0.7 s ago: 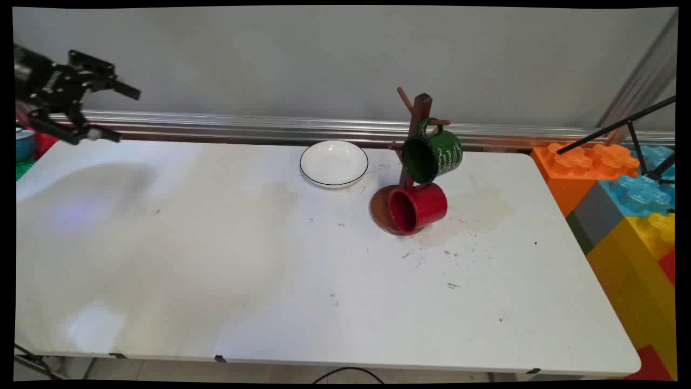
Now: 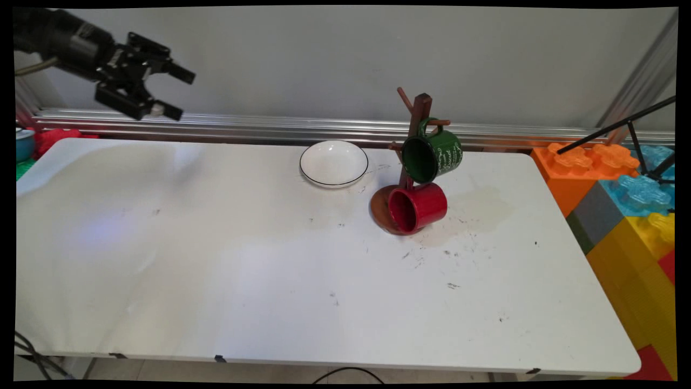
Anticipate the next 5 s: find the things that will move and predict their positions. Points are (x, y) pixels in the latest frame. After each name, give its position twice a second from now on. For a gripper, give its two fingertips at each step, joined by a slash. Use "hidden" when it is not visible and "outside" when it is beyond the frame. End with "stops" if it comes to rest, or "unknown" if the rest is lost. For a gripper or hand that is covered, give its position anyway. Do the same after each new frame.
green mug with white lettering: (432, 153) (432, 153) (432, 153) (432, 153) (432, 153) (432, 153) (432, 153) (432, 153) (441, 152) (445, 151) (450, 151)
black robot gripper: (180, 115)/(194, 79) (253, 120)/(256, 88) (326, 126)/(318, 97) (378, 152)/(359, 125) (412, 169)/(390, 143) (440, 175)/(416, 150) (459, 174)/(432, 150) (463, 178)/(437, 154) (458, 173)/(445, 159) (458, 171)/(451, 163) (464, 169)/(458, 162)

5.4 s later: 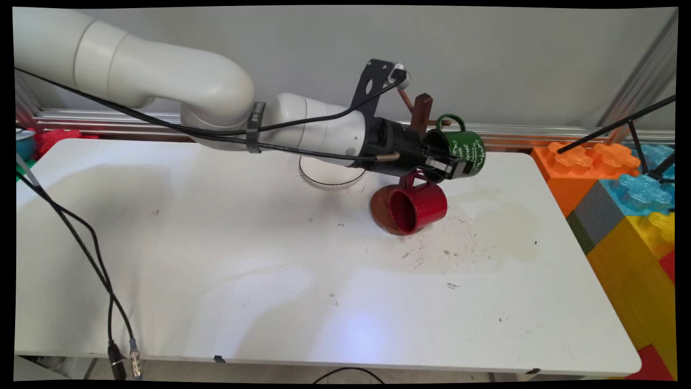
green mug with white lettering: (455, 150) (454, 154) (442, 159) (407, 160) (373, 162) (335, 164) (306, 168) (306, 179) (306, 189) (307, 196) (308, 202)
black robot gripper: (471, 168)/(464, 160) (469, 172)/(463, 164) (455, 177)/(449, 169) (414, 180)/(412, 172) (374, 182)/(374, 175) (331, 184)/(334, 177) (300, 187)/(303, 181) (300, 198)/(303, 191) (299, 207)/(302, 201) (299, 214)/(302, 207) (298, 220)/(301, 213)

